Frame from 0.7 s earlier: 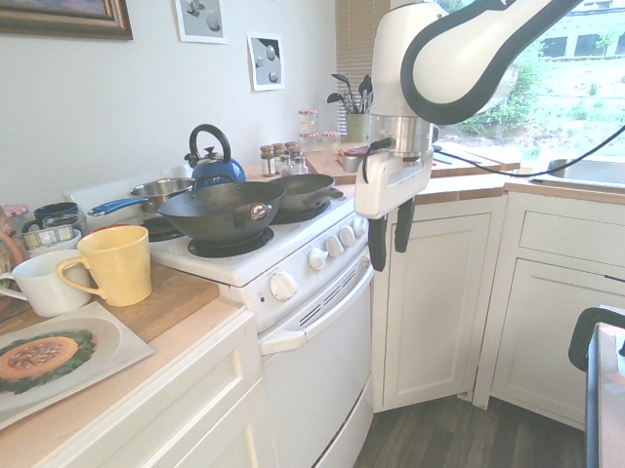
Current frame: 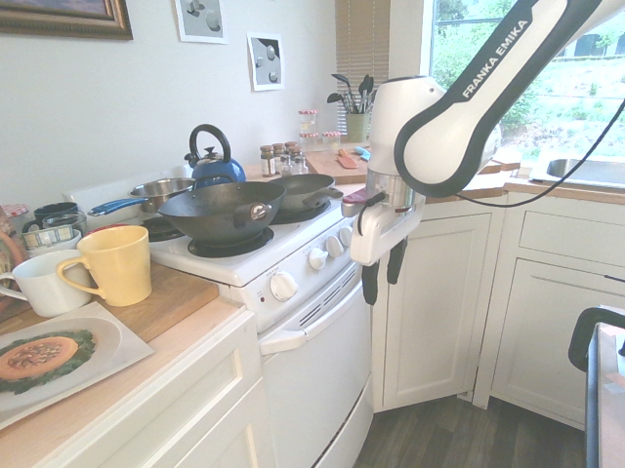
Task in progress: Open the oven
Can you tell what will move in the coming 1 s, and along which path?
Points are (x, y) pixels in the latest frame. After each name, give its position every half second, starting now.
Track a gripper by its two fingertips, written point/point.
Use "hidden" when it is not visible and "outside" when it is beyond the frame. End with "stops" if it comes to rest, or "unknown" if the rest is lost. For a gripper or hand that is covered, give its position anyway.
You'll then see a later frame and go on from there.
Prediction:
robot gripper: (371, 304)/(392, 284) (353, 297)/(375, 278) (333, 301)/(356, 284)

